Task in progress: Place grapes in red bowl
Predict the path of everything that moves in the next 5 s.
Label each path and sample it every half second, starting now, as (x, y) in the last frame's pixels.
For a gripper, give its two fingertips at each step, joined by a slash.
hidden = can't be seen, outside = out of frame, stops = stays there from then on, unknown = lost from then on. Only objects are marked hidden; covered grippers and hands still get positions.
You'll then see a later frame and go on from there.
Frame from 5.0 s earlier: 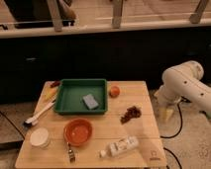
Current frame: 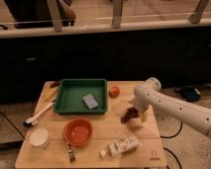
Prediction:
bunch of dark red grapes: (131, 114) (130, 114) (128, 114) (127, 114) (126, 113) (125, 113) (123, 113) (122, 113) (121, 113) (120, 112) (118, 112)
robot's right gripper: (143, 122)/(130, 105) (141, 120)/(130, 106) (140, 120)/(130, 108) (138, 117)/(132, 110) (136, 112)/(135, 111) (137, 111)/(136, 109) (137, 109)/(136, 108) (133, 109)/(132, 108) (128, 109)/(127, 108) (124, 110)/(123, 109) (118, 111)/(117, 110)

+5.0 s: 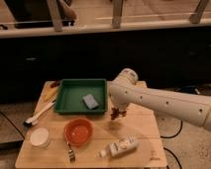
bunch of dark red grapes: (118, 112) (114, 114) (110, 115) (106, 117) (102, 119) (98, 120) (94, 122) (90, 124) (86, 126) (82, 127) (78, 129)
robot's right gripper: (118, 111)/(117, 110) (111, 113)/(109, 112) (104, 114)/(102, 114) (96, 116)/(95, 115) (88, 117)/(86, 117) (84, 119)/(83, 119) (82, 121)/(79, 121) (80, 124)/(77, 124) (81, 126)/(75, 126) (82, 128)/(72, 127) (81, 129)/(72, 128)

